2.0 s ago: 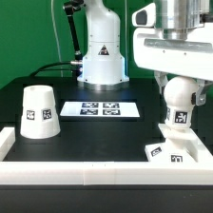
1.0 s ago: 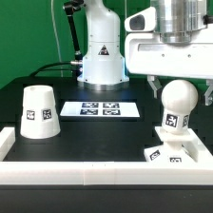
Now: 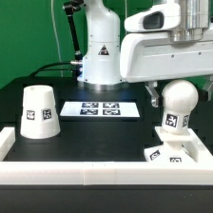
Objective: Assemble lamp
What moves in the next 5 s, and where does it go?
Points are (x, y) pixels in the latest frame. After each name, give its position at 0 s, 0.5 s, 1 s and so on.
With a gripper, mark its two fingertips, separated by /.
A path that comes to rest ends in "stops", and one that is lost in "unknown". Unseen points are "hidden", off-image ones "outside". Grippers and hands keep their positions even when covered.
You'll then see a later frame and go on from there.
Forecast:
gripper: (162, 105)/(201, 101) (170, 106)/(195, 100) (179, 107)/(186, 100) (181, 108)/(179, 101) (176, 108)/(183, 101) (169, 106)/(191, 102) (163, 105)/(192, 104) (156, 103)/(191, 106) (159, 102)/(190, 107) (166, 101)/(186, 108) (172, 101)/(189, 109)

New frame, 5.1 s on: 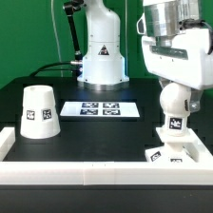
gripper: (172, 100)/(191, 109) (165, 103)/(202, 106) (161, 105)/(202, 104) (160, 107)/(197, 101) (166, 109)/(190, 101) (176, 112)/(180, 102) (178, 113)/(174, 103) (175, 112)/(176, 104) (167, 110)/(186, 105) (162, 109)/(189, 106) (157, 107)/(192, 108)

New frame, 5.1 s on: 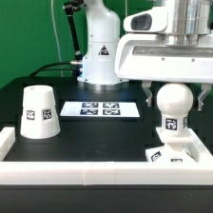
gripper: (157, 106)/(192, 108) (159, 106)/(193, 110) (167, 105)/(190, 112) (171, 105)/(190, 114) (166, 106)/(203, 111) (163, 108)/(205, 108) (162, 111)/(201, 106) (153, 98)/(187, 92) (109, 94)/(144, 90) (82, 82)/(120, 79) (64, 83)/(101, 81)

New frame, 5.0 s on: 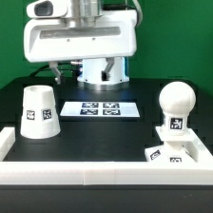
white lamp shade: (40, 112) (40, 112) (40, 112) (40, 112) (40, 112) (41, 112) (43, 111) (47, 109) (84, 85) (95, 75) (114, 62)
gripper: (64, 83)/(101, 81) (44, 81)/(79, 78) (44, 81)/(78, 79) (42, 84)/(75, 82) (41, 93)/(73, 91) (48, 95)/(69, 94) (58, 95)/(60, 95) (64, 92)/(66, 92) (98, 67)/(100, 67) (112, 50)/(115, 50) (126, 40)/(129, 39)

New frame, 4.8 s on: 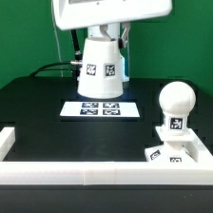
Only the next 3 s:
white lamp base: (173, 150) (173, 150) (173, 150) (173, 150) (171, 149) (167, 147) (164, 146)
white lamp shade: (101, 70) (134, 51) (177, 49) (181, 70) (175, 90) (169, 103) (166, 110)
gripper: (114, 50)/(116, 50) (150, 28)/(153, 27) (197, 23)/(200, 22) (199, 48)/(202, 47) (195, 70)/(198, 70) (185, 78)/(188, 78) (156, 70)/(190, 66)

